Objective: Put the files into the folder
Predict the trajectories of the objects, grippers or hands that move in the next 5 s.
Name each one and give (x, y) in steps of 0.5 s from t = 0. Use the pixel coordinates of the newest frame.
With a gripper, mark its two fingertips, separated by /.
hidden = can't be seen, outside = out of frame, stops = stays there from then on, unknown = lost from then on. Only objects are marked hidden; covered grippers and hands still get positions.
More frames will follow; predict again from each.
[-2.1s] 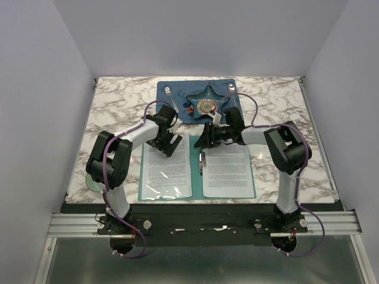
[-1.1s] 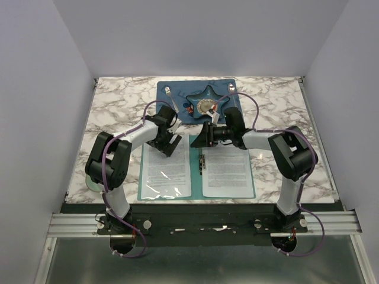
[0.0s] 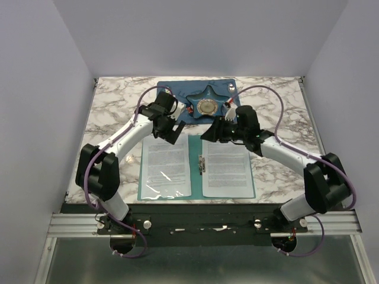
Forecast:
robot's left gripper: (158, 133)/(174, 142) (189, 135)/(204, 144) (195, 135)/(212, 142) (189, 141)/(206, 146) (190, 145)/(207, 151) (194, 144)/(210, 149) (195, 141)/(210, 149) (195, 141)/(210, 149) (195, 137)/(211, 145) (190, 133)/(206, 141) (197, 140)/(201, 142)
robot's right gripper: (202, 137)/(209, 137) (249, 142)/(259, 147) (249, 154)/(257, 158) (250, 155)/(261, 162) (245, 170)/(256, 178) (238, 175)/(249, 182) (232, 178)/(243, 186) (234, 170)/(250, 178) (231, 160)/(242, 165) (230, 156)/(235, 157) (225, 156)/(225, 156)

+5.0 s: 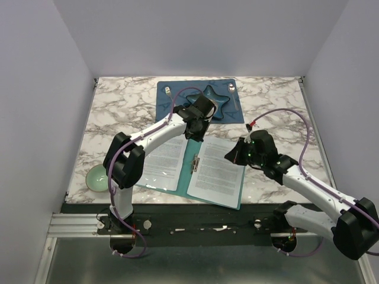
robot's left gripper: (199, 141)/(199, 141) (194, 142)/(210, 150) (194, 143)/(209, 151) (193, 145)/(208, 152) (191, 146)/(207, 153) stops
robot's right gripper: (225, 156)/(225, 156) (215, 154)/(215, 154) (201, 156)/(201, 156) (194, 153)/(194, 153) (190, 154)/(190, 154) (188, 157)/(188, 157) (185, 160)/(185, 160) (184, 162)/(184, 162) (185, 164)/(185, 164) (185, 166)/(185, 166) (186, 169)/(186, 169)

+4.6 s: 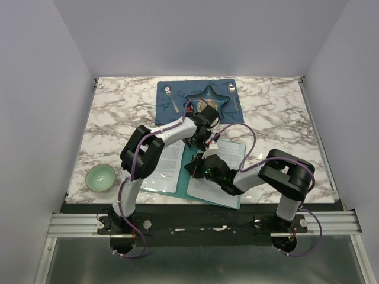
teal folder with printed pages: (188, 166) (188, 166) (188, 166) (189, 167) (193, 167) (195, 168) stops
robot's left gripper: (190, 146)/(206, 154) (190, 146)/(206, 154) (190, 146)/(205, 154) (190, 146)/(205, 154) (191, 146)/(206, 154) (188, 147)/(203, 155) (188, 147)/(203, 156) (189, 147)/(203, 156) (191, 147)/(205, 157) (198, 148)/(211, 159) (199, 149)/(211, 161)
robot's right gripper: (185, 167)/(185, 167) (187, 170)/(187, 170) (186, 170)/(186, 170) (185, 170)/(185, 170) (187, 169)/(187, 169) (188, 157)/(188, 157) (195, 154)/(195, 154) (193, 161)/(193, 161) (195, 166)/(195, 166) (195, 169)/(195, 169) (199, 166)/(199, 166)

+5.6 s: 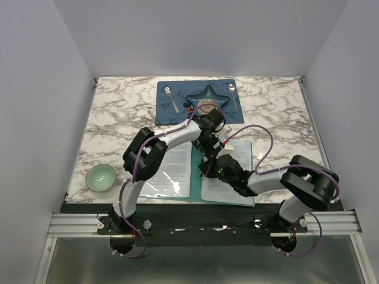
robot's left gripper: (199, 149)/(210, 161) (198, 149)/(210, 161) (198, 149)/(210, 161) (198, 149)/(210, 161) (198, 148)/(209, 160) (197, 148)/(209, 160) (197, 148)/(208, 160) (197, 149)/(208, 161) (195, 150)/(207, 161) (192, 139)/(205, 150) (162, 120)/(178, 125)
robot's right gripper: (200, 166)/(200, 166) (198, 167)/(198, 167) (198, 168)/(198, 168) (199, 169)/(199, 169) (198, 169)/(198, 169) (198, 171)/(198, 171) (198, 171)/(198, 171) (200, 172)/(200, 172) (194, 166)/(198, 168) (194, 157)/(200, 158) (197, 161)/(202, 160)

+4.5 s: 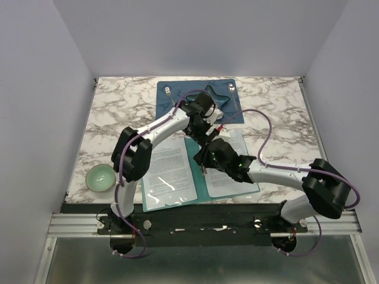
teal folder with printed pages: (198, 170) (198, 170) (198, 170) (197, 169) (203, 170) (209, 162) (209, 156) (204, 154) (201, 154) (201, 155) (195, 155)
robot's left gripper: (192, 137)/(205, 148) (160, 121)/(176, 126) (151, 138)/(167, 143) (150, 140)/(165, 145) (147, 140)/(162, 144) (145, 140)/(159, 141) (145, 141)/(157, 140) (148, 145)/(158, 144) (152, 150)/(159, 148) (155, 148)/(156, 148) (154, 147)/(154, 147)
robot's right gripper: (194, 157)/(201, 158) (197, 161)/(202, 161) (198, 164)/(202, 163) (198, 163)/(200, 163) (206, 165)/(207, 164) (217, 152)/(218, 152) (217, 149)/(218, 150) (212, 147)/(212, 147) (209, 148)/(209, 149) (209, 151)/(210, 151) (205, 153)/(216, 157)

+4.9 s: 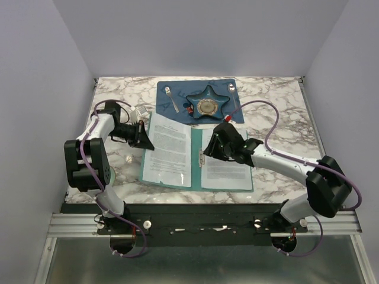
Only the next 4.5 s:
teal folder with printed pages: (197, 156) (191, 154) (187, 151) (184, 152) (191, 156) (196, 158) (195, 158) (196, 160) stops
robot's left gripper: (154, 147)/(154, 147) (150, 147)/(150, 147) (146, 141)/(146, 141) (145, 143)/(145, 143) (156, 144)/(157, 145) (174, 140)/(186, 144) (196, 142)/(206, 146) (187, 134)/(199, 142) (154, 138)/(170, 145) unknown
robot's right gripper: (205, 152)/(212, 154) (216, 149)/(230, 154) (230, 158)/(243, 163) (228, 158)/(241, 163) (225, 155)/(236, 159) (220, 154)/(229, 159) (215, 159)/(225, 165) (234, 163)/(248, 169) (228, 155)/(245, 158) unknown

